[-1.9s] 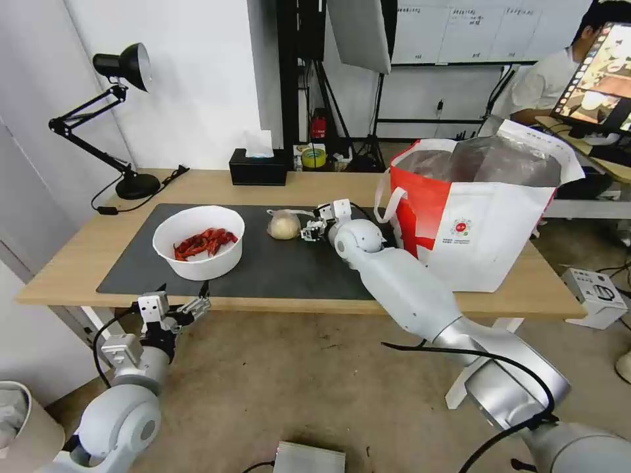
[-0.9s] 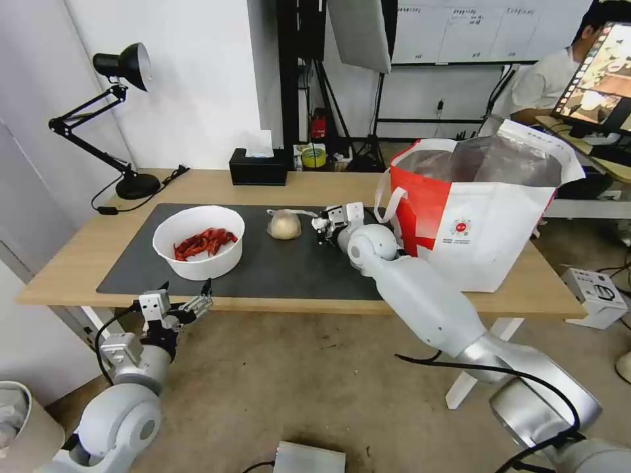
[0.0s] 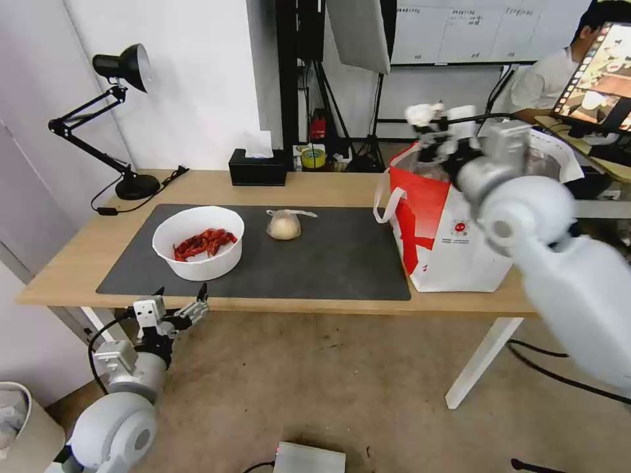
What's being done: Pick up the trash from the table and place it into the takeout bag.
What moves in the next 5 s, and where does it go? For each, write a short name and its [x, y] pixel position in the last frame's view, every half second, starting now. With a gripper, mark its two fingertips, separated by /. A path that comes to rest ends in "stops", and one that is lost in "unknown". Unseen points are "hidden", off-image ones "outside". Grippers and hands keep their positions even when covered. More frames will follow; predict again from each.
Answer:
crumpled white tissue: [423, 114] [473, 129] [481, 144] [489, 147] [496, 151] [489, 153] [489, 152] [486, 147] hidden hidden hidden
robot's right gripper: [415, 127]/[414, 127] [466, 141]/[466, 141] [491, 145]/[470, 147] [501, 152]/[455, 157] [504, 150]/[454, 158] [497, 149]/[452, 169] [497, 147]/[455, 171] [497, 140]/[459, 173] [510, 132]/[461, 140] [495, 132]/[448, 134] [445, 161]/[402, 168]

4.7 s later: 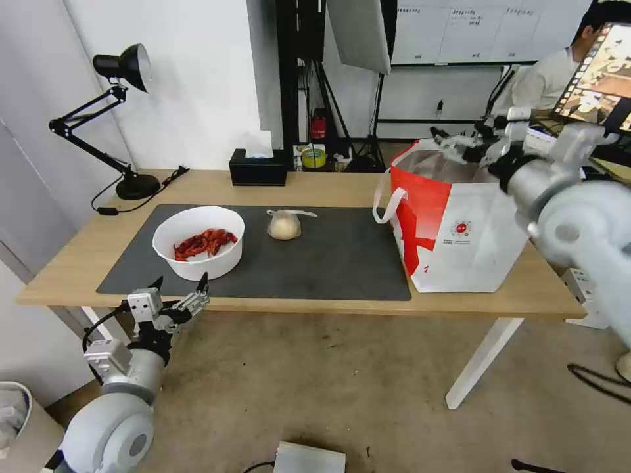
robot's left gripper: [161, 280]/[207, 274] [149, 282]/[197, 275] [144, 287]/[192, 279] [145, 295]/[193, 287] [147, 303]/[194, 296] [150, 303]/[196, 296] stops
robot's right gripper: [475, 129]/[430, 132] [428, 173]/[386, 182] [425, 250]/[383, 259] [437, 279]/[394, 284] [437, 295]/[395, 298] [440, 299]/[399, 301] [433, 296]/[392, 298] [398, 239]/[360, 246] [344, 216]/[309, 224] [321, 212]/[288, 220] [303, 210]/[271, 217]

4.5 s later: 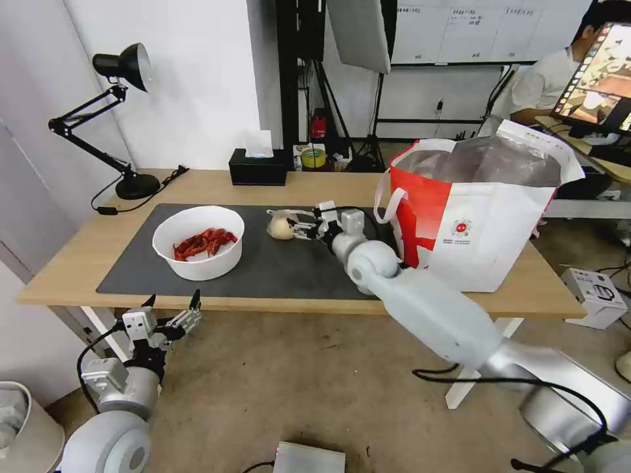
bun in clear plastic bag: [284, 225] [284, 225] [283, 225] [282, 224] [285, 223] [297, 213] [331, 183] [397, 149] [475, 131] [489, 137] [487, 139]
robot's right gripper: [321, 212]/[288, 220] [303, 210]/[271, 217] [297, 215]/[267, 224] [295, 221]/[265, 232] [297, 229]/[280, 235] [299, 225]/[297, 225] [334, 188]/[331, 189] [395, 155]/[392, 156] [465, 140]/[462, 141] [492, 149]/[480, 150] [510, 146]/[468, 151]

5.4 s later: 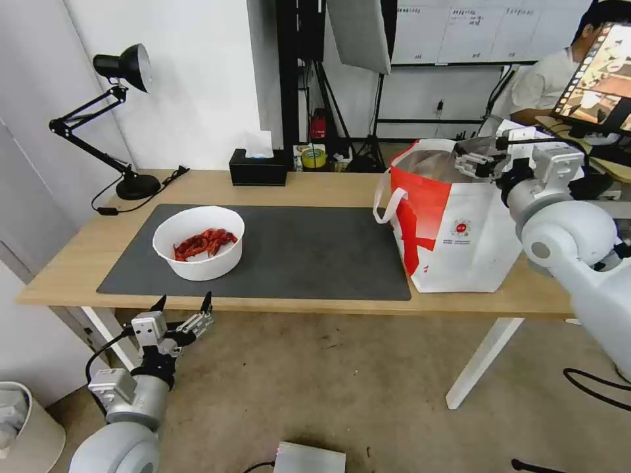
robot's left gripper: [164, 299]/[210, 294] [158, 297]/[205, 291] [147, 302]/[195, 294] [148, 304]/[196, 296] [148, 304]/[196, 296] [148, 305]/[196, 297] [147, 306]/[195, 298] [133, 293]/[182, 283] [90, 245]/[144, 234] [100, 238]/[147, 220] [130, 252]/[172, 236]
robot's right gripper: [508, 140]/[456, 146] [429, 162]/[389, 175] [398, 236]/[360, 252] [419, 282]/[378, 292] [423, 302]/[381, 310] [427, 306]/[384, 314] [429, 302]/[386, 311] stops

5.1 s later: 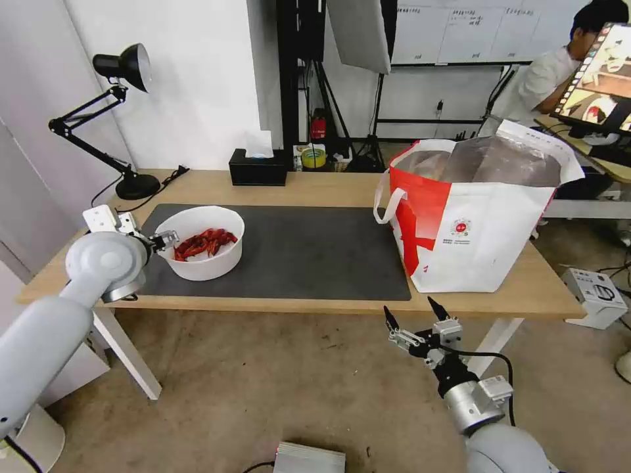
white bowl of crayfish shells: [199, 242] [199, 242] [199, 242] [210, 239] [239, 214] [298, 155] [365, 134] [432, 112] [451, 120] [464, 136] [467, 164]
robot's left gripper: [134, 253]/[175, 237] [141, 257]/[175, 244] [160, 256]/[171, 251] [171, 254]/[171, 254] [188, 216]/[189, 216] [257, 146]/[258, 146] [318, 115]/[318, 115] [377, 109]/[378, 109] [380, 112]/[381, 112] [412, 121]/[413, 121] [416, 149]/[417, 149]

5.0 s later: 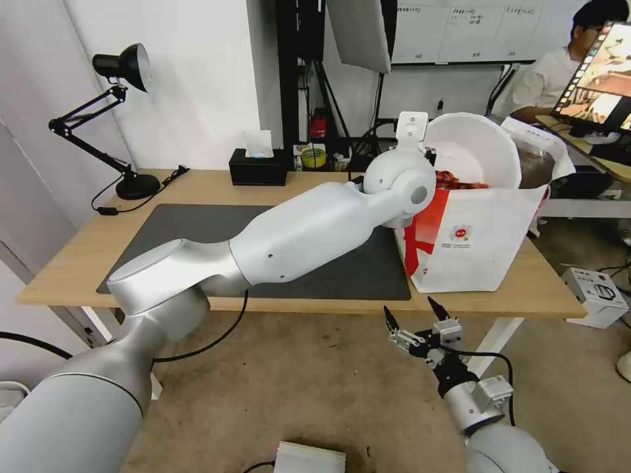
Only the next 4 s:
robot's left gripper: [416, 149]/[417, 149] [403, 162]/[424, 163] [321, 130]/[368, 129] [185, 195]/[232, 194] [185, 217]/[231, 213] [156, 254]/[202, 248] [148, 284]/[190, 279] [135, 296]/[179, 290] [128, 294]/[174, 290]

